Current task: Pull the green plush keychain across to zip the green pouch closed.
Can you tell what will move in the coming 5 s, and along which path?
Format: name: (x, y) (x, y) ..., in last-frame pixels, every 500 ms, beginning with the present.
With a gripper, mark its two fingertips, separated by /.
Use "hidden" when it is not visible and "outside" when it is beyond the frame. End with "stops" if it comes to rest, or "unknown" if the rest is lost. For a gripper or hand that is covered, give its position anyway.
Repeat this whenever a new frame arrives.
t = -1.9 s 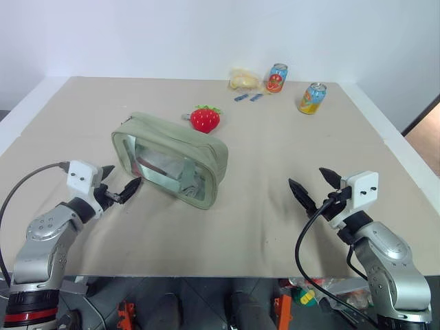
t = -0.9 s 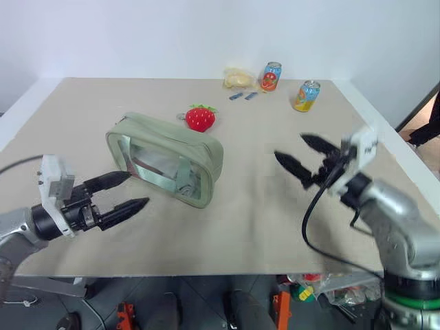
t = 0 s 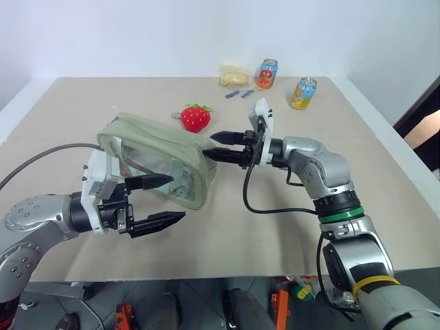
green pouch with clear window: (158, 160) (158, 159) (192, 149) (203, 146) (200, 146) (199, 146) (202, 153) (210, 160) (215, 161) (212, 162) (211, 162)
green plush keychain: hidden hidden (152, 119) (155, 120) (153, 121) (152, 121) (150, 130) (152, 143) (153, 149) stops
left gripper: (174, 179)/(186, 213) (177, 175)/(190, 210) (180, 174)/(193, 207) (182, 174)/(194, 207) (183, 166)/(196, 198) (183, 160)/(196, 192) (182, 159)/(196, 190) (181, 160)/(195, 191) (140, 148)/(159, 169) (128, 145)/(147, 155) (139, 152)/(152, 157)
right gripper: (210, 137)/(202, 152) (208, 142)/(201, 148) (241, 126)/(239, 132) (267, 87)/(256, 107) (261, 117)/(245, 140) (249, 134)/(235, 150) (250, 142)/(239, 153) (258, 147)/(251, 155) (264, 148)/(257, 156) (261, 148)/(254, 156) (261, 149)/(254, 157)

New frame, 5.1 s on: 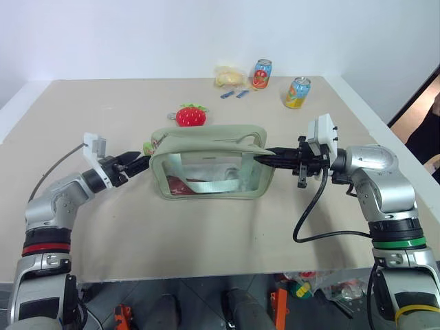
green pouch with clear window: (211, 162) (211, 163) (212, 163) (212, 163) (212, 164) (212, 164) (213, 164) (217, 164) (222, 164) (226, 164) (227, 163)
green plush keychain: (151, 149) (151, 146) (155, 117) (191, 117) (196, 128) (191, 130) (191, 129) (194, 128) (200, 127) (203, 127) (204, 128)
left gripper: (141, 153)/(152, 157) (148, 148)/(151, 153) (148, 109)/(152, 117) (185, 104)/(188, 112) (185, 115)/(192, 126) (162, 129)/(175, 152) (153, 148)/(164, 161) (160, 148)/(166, 151) (167, 148)/(172, 150) (170, 149)/(176, 152) (172, 149)/(177, 151)
right gripper: (261, 149)/(254, 157) (261, 149)/(253, 157) (261, 150)/(254, 157) (262, 150)/(254, 158) (262, 152)/(255, 160) (261, 152)/(253, 159) (261, 150)/(252, 161) (254, 138)/(243, 167) (216, 114)/(210, 150) (202, 122)/(196, 141) (216, 134)/(211, 142)

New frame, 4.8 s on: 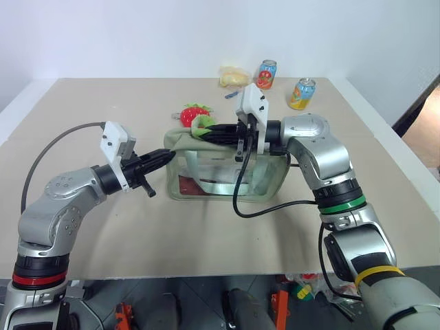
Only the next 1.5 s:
left gripper: (170, 150)/(176, 153) (173, 146)/(179, 149) (176, 143)/(181, 145) (178, 140)/(183, 142)
right gripper: (204, 128)/(199, 136) (235, 144)/(230, 151) (266, 160)/(262, 165) (285, 168)/(282, 173)

